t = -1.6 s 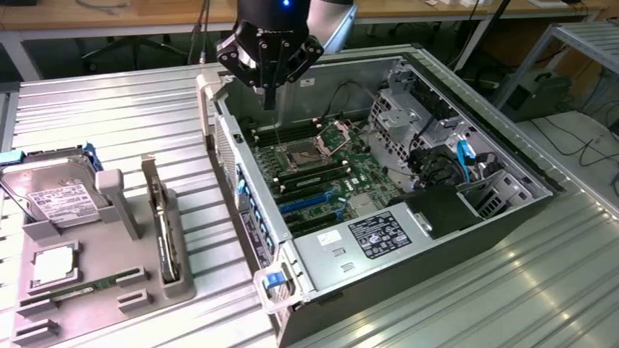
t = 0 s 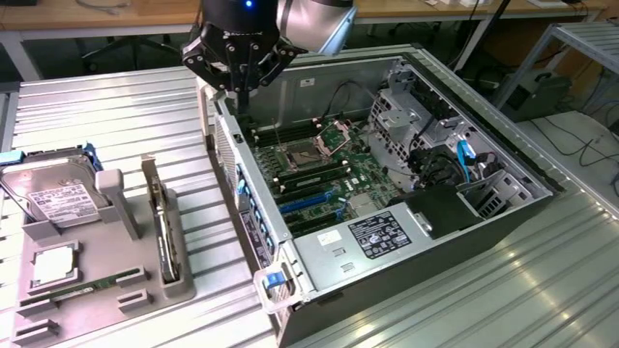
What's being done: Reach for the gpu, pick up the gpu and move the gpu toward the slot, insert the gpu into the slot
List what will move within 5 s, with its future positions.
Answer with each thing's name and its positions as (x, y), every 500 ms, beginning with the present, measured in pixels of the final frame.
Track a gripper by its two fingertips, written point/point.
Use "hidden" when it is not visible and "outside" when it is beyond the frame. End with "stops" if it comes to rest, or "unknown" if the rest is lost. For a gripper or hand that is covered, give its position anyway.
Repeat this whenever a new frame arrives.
gripper: (241, 110)/(241, 110) (233, 111)/(232, 112) (224, 113)/(223, 113) (213, 115)/(213, 115) (204, 116)/(203, 116) (192, 118)/(192, 118) (182, 120)/(182, 120) (171, 122)/(171, 122) (158, 124)/(157, 124) (146, 126)/(145, 126) (134, 128)/(134, 128)

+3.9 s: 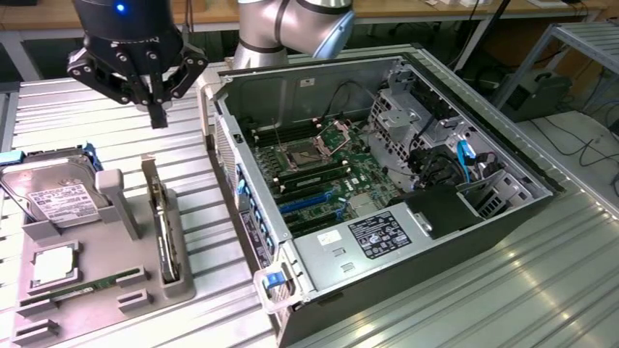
gripper: (160, 124)/(159, 124) (149, 126)/(148, 126) (137, 128)/(136, 128) (123, 130)/(123, 130) (123, 130)/(123, 130) (123, 130)/(123, 130) (123, 130)/(123, 130) (132, 129)/(114, 131) (140, 127)/(104, 133) (144, 132)/(102, 139) (146, 142)/(104, 150)

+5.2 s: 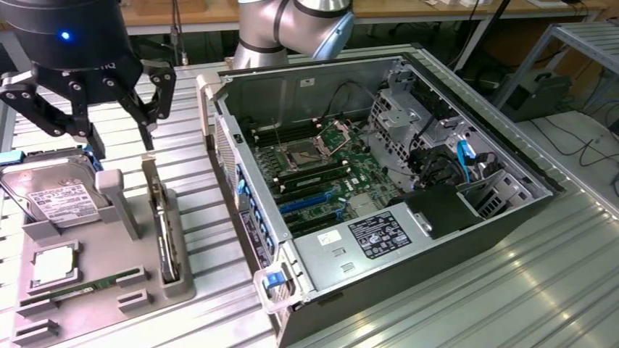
gripper: (148, 148)/(105, 156) (150, 154)/(108, 162) (152, 161)/(111, 170) (157, 170)/(117, 179) (160, 175)/(121, 185) (162, 182)/(124, 192) (164, 188)/(126, 198) (166, 193)/(128, 203) (168, 200)/(131, 210) (170, 204)/(133, 214) (171, 207)/(135, 218)

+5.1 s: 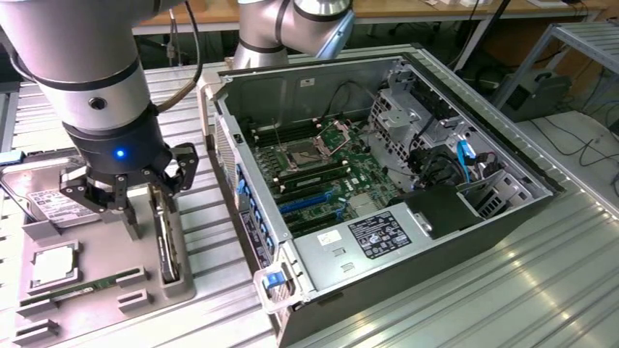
gripper: (171, 208)/(136, 218) (173, 213)/(138, 223) (175, 219)/(140, 229) (176, 222)/(142, 232) (178, 225)/(144, 234) (181, 228)/(147, 237) (182, 232)/(149, 240) stops

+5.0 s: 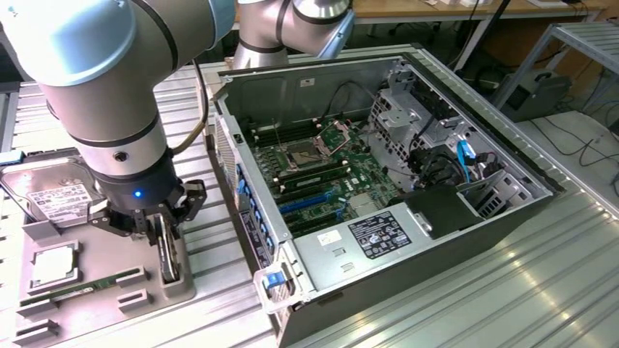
gripper: (179, 234)/(154, 241) (176, 235)/(156, 240) (176, 235)/(156, 240) (176, 235)/(156, 240) (176, 235)/(156, 241) (175, 235)/(157, 241) (173, 236)/(159, 240) (173, 236)/(160, 240) (173, 236)/(160, 240) (172, 234)/(159, 238) (169, 224)/(155, 228)

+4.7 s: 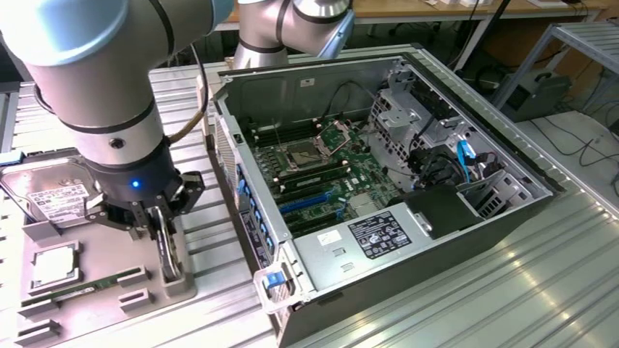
graphics card: (162, 227) (159, 220) (156, 212) (153, 202) (149, 195) (146, 187) (142, 175) (137, 164) (133, 153) (129, 144) (125, 137)
gripper: (171, 230)/(158, 234) (168, 220)/(154, 224) (164, 210)/(150, 214) (160, 199)/(145, 203) (156, 188)/(140, 192) (152, 176)/(135, 180) (148, 165)/(130, 169) (144, 153)/(126, 157) (140, 140)/(120, 144) (136, 128)/(115, 132) (134, 124)/(113, 127)

